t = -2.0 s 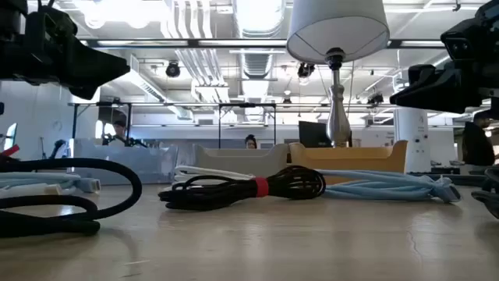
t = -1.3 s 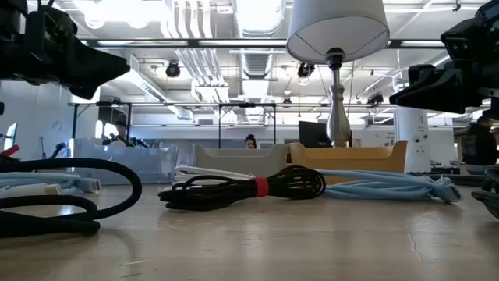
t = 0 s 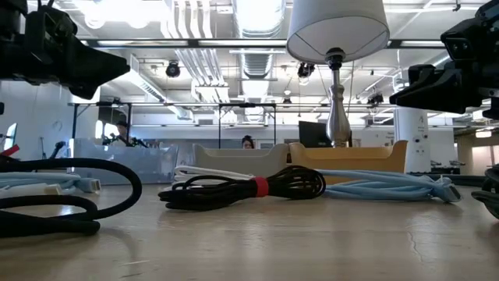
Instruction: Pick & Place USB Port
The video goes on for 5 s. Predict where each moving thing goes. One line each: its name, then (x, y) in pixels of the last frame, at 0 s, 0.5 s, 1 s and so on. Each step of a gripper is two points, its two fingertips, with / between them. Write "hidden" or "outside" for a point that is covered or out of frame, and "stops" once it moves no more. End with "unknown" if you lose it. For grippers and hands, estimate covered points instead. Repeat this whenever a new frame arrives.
robot's right gripper: (395, 103)/(391, 102) (395, 103)/(391, 102) (395, 103)/(391, 102) (395, 103)/(390, 102) (395, 103)/(391, 102) (395, 103)/(390, 102) (394, 104)/(390, 102) (397, 99)/(393, 101) (382, 64)/(380, 67) (383, 37)/(381, 42) (386, 20)/(380, 31)

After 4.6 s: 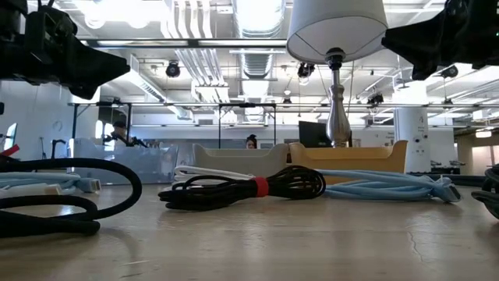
white coiled cable: (214, 178) (214, 178) (214, 178) (214, 178) (214, 178) (214, 178) (209, 180) (204, 181) (199, 175) (188, 135) (142, 93)
robot's left gripper: (128, 76)/(125, 71) (128, 76)/(125, 71) (129, 75)/(128, 71) (129, 59)/(128, 50) (137, 4)/outside (183, 39)/(182, 34) (202, 117)/(199, 115) (193, 178)/(188, 180) (188, 180)/(188, 180) (183, 95)/(182, 94) (135, 72)/(135, 73)
robot's right gripper: (384, 36)/(380, 43) (386, 17)/(380, 29) outside/(381, 9) (375, 9)/(370, 22) (348, 1)/(346, 12) (324, 13)/(325, 22) (327, 33)/(328, 41) (327, 38)/(328, 45) (328, 42)/(328, 48) stops

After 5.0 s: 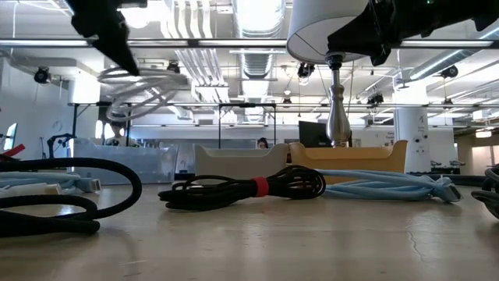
white coiled cable: (143, 91) (135, 117) (127, 143) (122, 160) stops
white coiled cable: (22, 191) (22, 191) (22, 191) (22, 191) (22, 191) (22, 191) (19, 191) (16, 191) (17, 191) (43, 172) (121, 123)
robot's left gripper: (138, 72)/(138, 72) (126, 102)/(127, 103) (122, 134)/(123, 134) (131, 119)/(137, 124) (143, 93)/(139, 82) (44, 148)/(25, 135) outside outside outside (35, 177)/(30, 177) (140, 89)/(140, 91)
robot's right gripper: (328, 43)/(328, 48) (329, 44)/(329, 49) (329, 48)/(330, 53) (329, 48)/(330, 53) (329, 49)/(330, 54) (331, 56)/(332, 60) (331, 56)/(332, 60) (331, 56)/(332, 60) (332, 59)/(333, 63) stops

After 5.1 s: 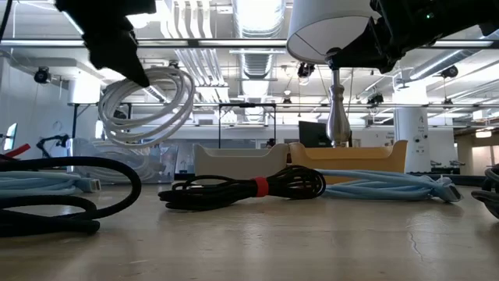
white coiled cable: (147, 107) (139, 113) (130, 120) (120, 137) (109, 153) stops
black cable with red strap: (243, 188) (243, 188) (243, 188) (243, 188) (243, 188) (243, 188) (243, 188) (242, 188) (235, 188) stops
robot's left gripper: (148, 79)/(149, 81) (135, 91)/(137, 93) (119, 96)/(121, 98) (106, 121)/(108, 124) (104, 118)/(110, 129) (126, 111)/(132, 120) (144, 112)/(151, 119) stops
robot's right gripper: (333, 62)/(334, 65) (334, 76)/(335, 81) (328, 102)/(329, 104) (319, 96)/(320, 99) (319, 95)/(320, 98) (324, 90)/(321, 98) (343, 150)/(341, 158) (350, 192)/(349, 197) (356, 195)/(355, 197) (358, 162)/(358, 162) (342, 128)/(342, 128)

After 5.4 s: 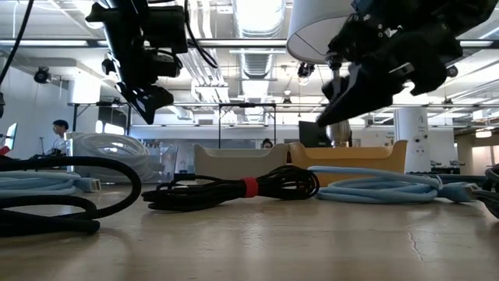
light blue coiled cable: (386, 186) (386, 186) (386, 186) (384, 186) (384, 187) (383, 184) (378, 155) (329, 88) (265, 90) (244, 125) (242, 152)
black cable with red strap: (232, 189) (232, 189) (232, 189) (229, 189) (228, 189) (226, 189) (222, 190) stops
robot's left gripper: (144, 112)/(151, 120) (144, 112)/(152, 120) (145, 112)/(153, 120) (145, 112)/(153, 120) (146, 112)/(154, 120) (152, 111)/(160, 118) stops
robot's right gripper: (323, 122)/(320, 123) (333, 119)/(327, 126) (361, 152)/(354, 163) (370, 175)/(363, 183) (378, 157)/(368, 170) (377, 191)/(371, 195) (387, 120)/(386, 121) (319, 41)/(318, 41) (235, 47)/(235, 47) (236, 129)/(236, 129) (234, 143)/(235, 140)

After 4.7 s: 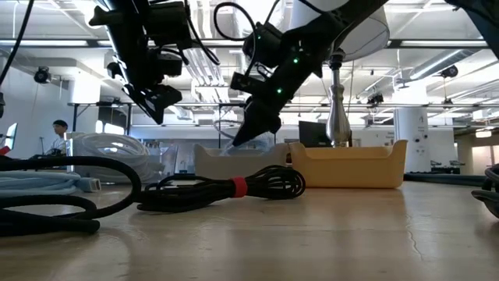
light blue coiled cable: (43, 183) (43, 183) (43, 183) (43, 183) (43, 183) (43, 183) (46, 184) (51, 183) (104, 140) (193, 77) (216, 76)
robot's left gripper: (152, 113)/(160, 120) (152, 113)/(160, 120) (154, 108)/(162, 113) (142, 97)/(145, 96) (112, 125)/(111, 122) (53, 148)/(62, 148) (43, 193)/(55, 192) (36, 209)/(44, 209) (131, 142)/(132, 141) (213, 58)/(214, 57) (248, 99)/(250, 99)
robot's right gripper: (235, 143)/(235, 142) (240, 129)/(241, 127) (266, 95)/(267, 96) (301, 86)/(300, 89) (315, 89)/(313, 94) stops

